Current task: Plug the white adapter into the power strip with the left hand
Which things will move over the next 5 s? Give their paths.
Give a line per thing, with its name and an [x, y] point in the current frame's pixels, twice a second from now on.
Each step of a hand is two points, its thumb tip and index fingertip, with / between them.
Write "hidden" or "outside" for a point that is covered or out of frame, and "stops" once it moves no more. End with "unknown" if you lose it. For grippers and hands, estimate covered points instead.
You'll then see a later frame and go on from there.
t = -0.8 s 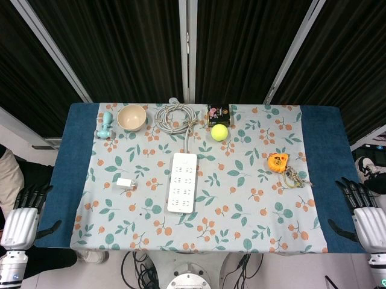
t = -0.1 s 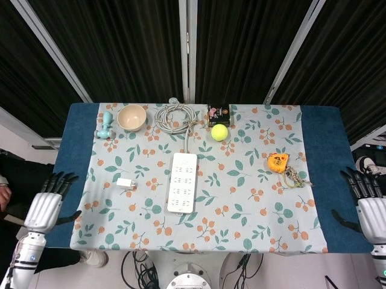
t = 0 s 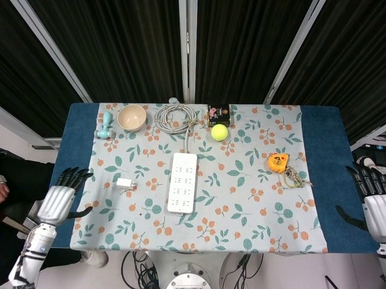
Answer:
white adapter: [126, 184] [126, 184] [126, 183] [127, 184] [124, 184] [128, 185] [128, 187] [128, 187] [128, 187] [130, 186] [150, 178]
left robot hand: [92, 207]/[93, 174] [122, 192]/[124, 170] [124, 189]/[126, 176] [127, 189]/[127, 178] [123, 190]/[124, 178] [125, 191]/[128, 178] [125, 195]/[132, 174] [128, 193]/[129, 178] [128, 193]/[129, 180] [129, 191]/[129, 180] [148, 183]/[149, 172]
right robot hand: [337, 206]/[346, 167] [337, 204]/[347, 165] [335, 203]/[345, 164] [337, 204]/[348, 165] [339, 205]/[351, 166] [341, 206]/[353, 167] stops

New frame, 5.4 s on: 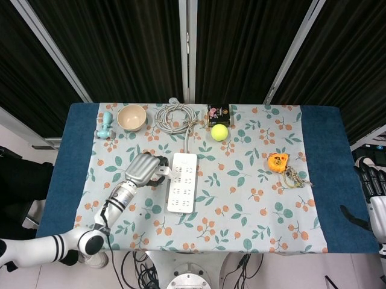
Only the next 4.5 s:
white adapter: [166, 172] [174, 173] [177, 174] [175, 175] [174, 175] [175, 177] [177, 177] stops
left robot hand: [164, 177]/[166, 166] [173, 180]/[175, 168] [177, 181]/[179, 169] [176, 182]/[178, 169] [175, 182]/[178, 170] [176, 183]/[180, 170] [177, 183]/[182, 169] [178, 184]/[183, 171] [178, 184]/[183, 172] [175, 187]/[183, 162]

